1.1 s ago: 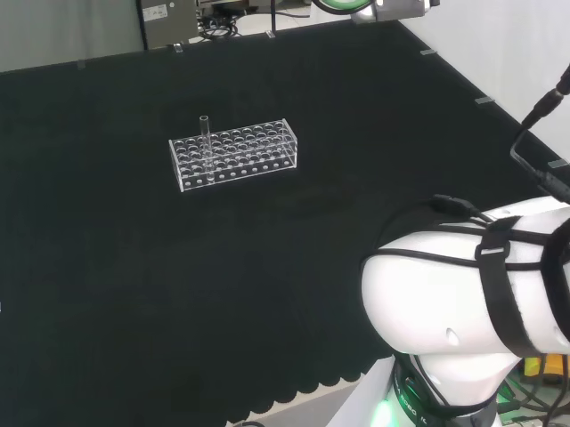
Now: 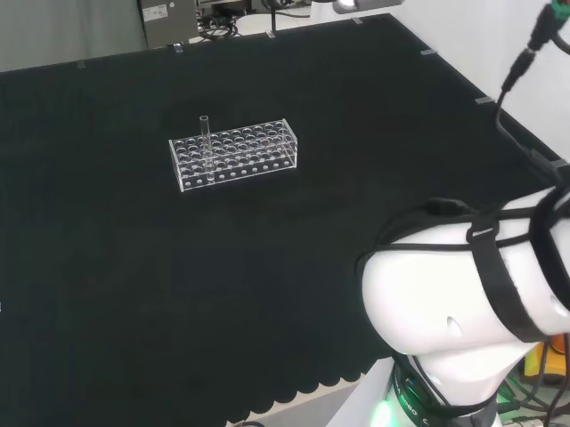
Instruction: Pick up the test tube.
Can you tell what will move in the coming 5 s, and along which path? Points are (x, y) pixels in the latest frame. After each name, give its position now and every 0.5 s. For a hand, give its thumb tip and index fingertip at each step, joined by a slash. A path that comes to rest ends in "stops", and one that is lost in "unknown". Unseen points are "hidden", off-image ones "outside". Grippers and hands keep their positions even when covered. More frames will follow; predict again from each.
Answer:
white and black robot hand: outside outside (213, 47)/(212, 18) (208, 56)/(207, 26) (201, 70)/(199, 38) (197, 95)/(194, 65) (197, 115)/(193, 86) (194, 127)/(192, 99) (195, 136)/(193, 107) (200, 139)/(196, 110) (201, 140)/(197, 113)

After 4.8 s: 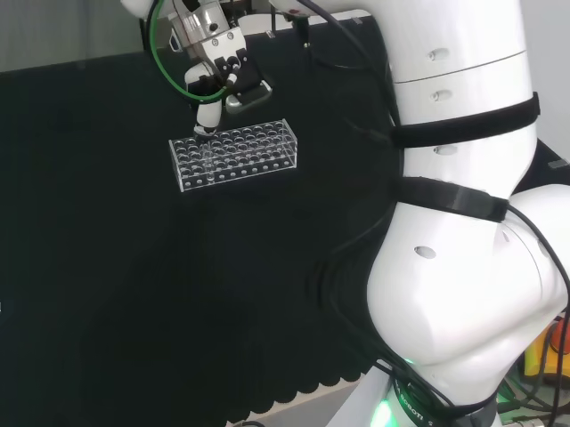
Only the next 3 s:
clear test tube: (208, 149) (208, 149) (208, 149) (208, 149) (205, 144) (206, 136) (211, 115)
white and black robot hand: (202, 140)/(198, 111) (199, 141)/(196, 115) (197, 144)/(198, 121) (199, 143)/(202, 126) (195, 135)/(200, 121) (198, 125)/(204, 112) (202, 102)/(208, 91)

